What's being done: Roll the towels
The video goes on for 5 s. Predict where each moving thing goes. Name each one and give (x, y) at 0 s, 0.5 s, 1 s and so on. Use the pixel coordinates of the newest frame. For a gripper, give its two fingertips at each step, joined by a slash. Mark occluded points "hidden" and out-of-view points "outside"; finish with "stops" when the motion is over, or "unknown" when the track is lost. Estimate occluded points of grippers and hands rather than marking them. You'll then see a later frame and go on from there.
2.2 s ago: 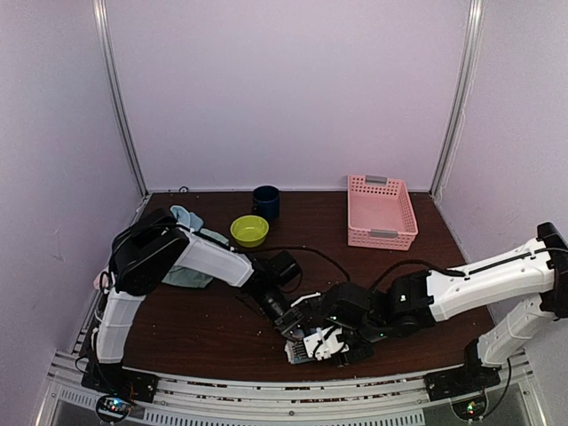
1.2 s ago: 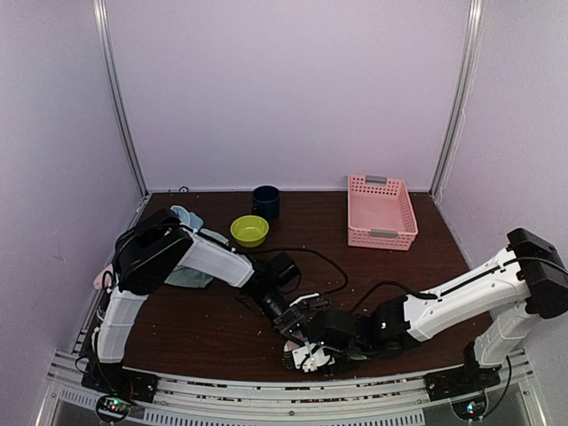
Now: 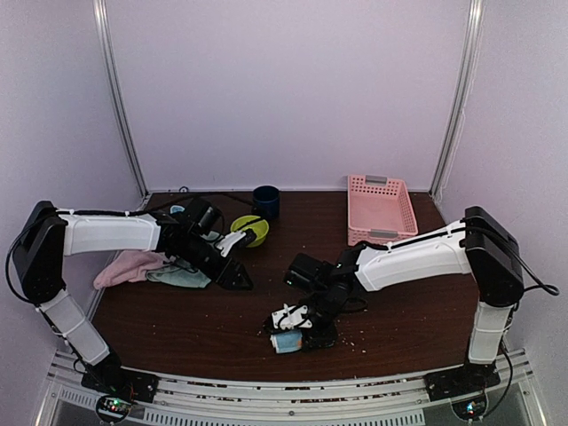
small blue patterned towel: (300, 339) (308, 311) (324, 269) (365, 191) (373, 188) (376, 191) (378, 195) (380, 199) (381, 201) (381, 204) (383, 208)
robot's left gripper: (242, 281)/(252, 287) (241, 282)/(251, 288) (238, 275)/(248, 282) (239, 271)/(249, 279) (242, 270)/(250, 278) (241, 270)/(249, 278) (241, 271)/(249, 278) (241, 271)/(249, 278) stops
robot's right gripper: (306, 352)/(302, 335) (305, 341)/(304, 332) (320, 270)/(321, 261) (366, 188)/(369, 181) (372, 186)/(373, 179) (372, 191)/(373, 184) (374, 194)/(374, 188) (380, 199)/(381, 193) (381, 204)/(382, 187) (384, 210)/(384, 189) (386, 217)/(385, 196)

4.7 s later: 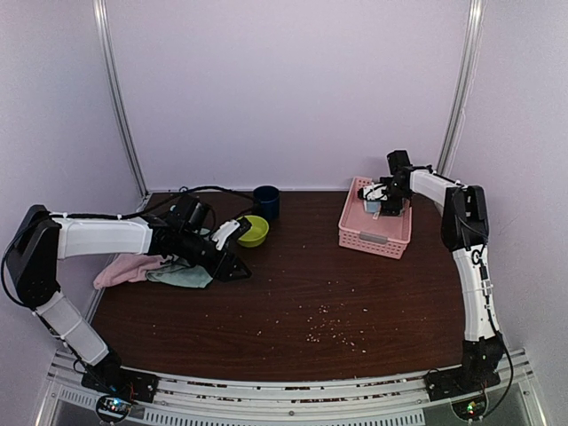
robot's left gripper: (242, 267)/(250, 275) (242, 267)/(250, 274) (243, 267)/(250, 274) (243, 267)/(250, 274) (243, 267)/(250, 274) (241, 266)/(250, 274) (230, 253)/(241, 261) (186, 230)/(204, 235) (175, 208)/(189, 208) (192, 211)/(195, 211) (188, 210)/(197, 210)
robot's right gripper: (385, 211)/(385, 190) (387, 218)/(386, 197) (386, 213)/(387, 194) (387, 214)/(389, 195) (387, 205)/(392, 189) (387, 202)/(394, 183) (385, 187)/(392, 171) (369, 228)/(377, 214) (367, 254)/(374, 239) (363, 266)/(369, 251) (363, 270)/(369, 254)

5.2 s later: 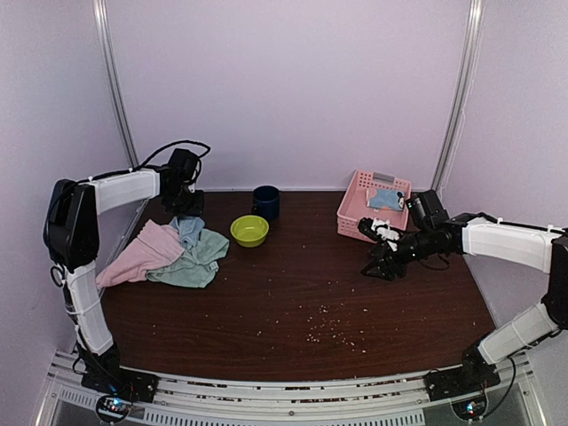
large light blue towel: (187, 229) (187, 230) (181, 201) (261, 184) (301, 246) (292, 320) (285, 323) (293, 315) (306, 299) stops
robot's left gripper: (189, 212)/(198, 212) (192, 216)/(194, 216) (169, 131)/(169, 131) (267, 84)/(267, 84) (260, 81)/(260, 81) (214, 245)/(214, 245) (200, 260)/(200, 260) (207, 271)/(207, 271) (218, 282)/(218, 282) (216, 294)/(216, 294) (215, 293)/(215, 293)
robot's right gripper: (362, 272)/(367, 256) (363, 274)/(367, 258) (363, 273)/(368, 257) (373, 230)/(380, 216) (387, 209)/(395, 197) (361, 299)/(359, 279) (367, 373)/(358, 356) (359, 352)/(359, 352) (385, 291)/(386, 280) (389, 345)/(385, 329) (384, 345)/(381, 336)

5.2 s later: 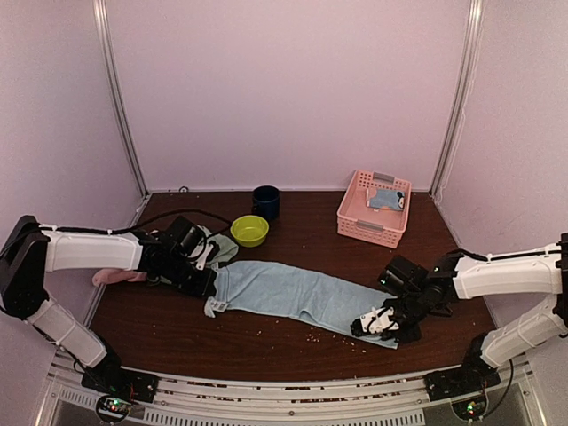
large light blue towel: (306, 299) (318, 265) (301, 286) (319, 307) (331, 309) (332, 307) (331, 303) (317, 208) (307, 253) (315, 308) (328, 313)
robot's left gripper: (214, 293)/(214, 293) (202, 206)/(202, 206) (199, 265)/(199, 265) (218, 255)/(219, 255) (201, 261)/(212, 263) (203, 290)/(215, 291) (211, 289)/(212, 289) (179, 168)/(179, 168) (156, 190)/(156, 190) (216, 257)/(216, 257) (219, 248)/(229, 248)
robot's right gripper: (383, 338)/(382, 337) (414, 210)/(414, 209) (431, 248)/(431, 247) (409, 246)/(409, 246) (407, 249)/(407, 249) (405, 249)/(405, 249) (405, 249)/(405, 249) (442, 158)/(442, 158) (463, 200)/(463, 199) (430, 235)/(430, 234) (427, 233)/(438, 224)

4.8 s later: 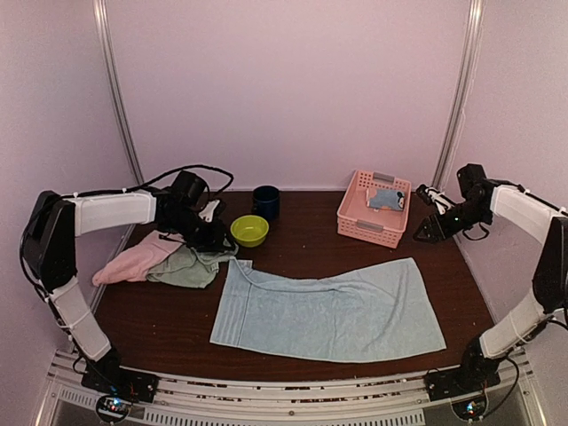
large light blue towel: (328, 313) (328, 313) (330, 313) (320, 325) (319, 324) (323, 322) (334, 316) (339, 313) stops
robot's left gripper: (225, 250)/(235, 248) (230, 297)/(230, 297) (228, 324)/(229, 324) (202, 344)/(202, 344) (210, 283)/(222, 285) (222, 288)/(233, 292) (222, 281)/(234, 284) (227, 261)/(241, 263) (235, 261)/(246, 262) (238, 262)/(245, 263) (241, 262)/(244, 262)
robot's right gripper: (415, 237)/(426, 231) (425, 291)/(429, 280) (432, 331)/(432, 321) (441, 334)/(441, 324) (417, 276)/(420, 265) (401, 276)/(406, 269) (425, 275)/(434, 267) (433, 250)/(444, 245) (431, 253)/(442, 248) (429, 254)/(440, 249) (426, 259)/(436, 256)

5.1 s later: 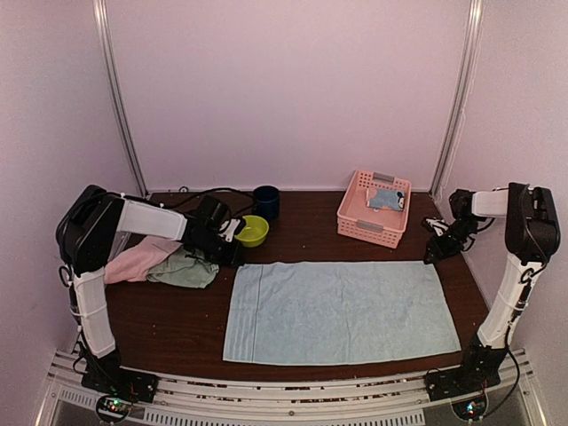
large light blue towel: (339, 313) (339, 313) (333, 309) (331, 296) (332, 291) (333, 291) (332, 303) (331, 311) (331, 313) stops
robot's left gripper: (242, 263)/(244, 263) (242, 263)/(242, 263) (234, 257)/(234, 257) (229, 237)/(230, 237) (227, 236)/(227, 236) (226, 236)/(226, 236) (220, 260)/(220, 260) (216, 283)/(216, 283) (214, 291)/(214, 291) (219, 305)/(219, 305) (218, 310)/(218, 310)
robot's right gripper: (426, 261)/(436, 258) (428, 260)/(433, 259) (423, 259)/(423, 259) (426, 240)/(426, 240) (430, 231)/(430, 231) (434, 237)/(434, 237) (437, 262)/(437, 262) (441, 279)/(441, 279) (444, 285)/(444, 285) (446, 291)/(446, 291) (448, 303)/(448, 303)

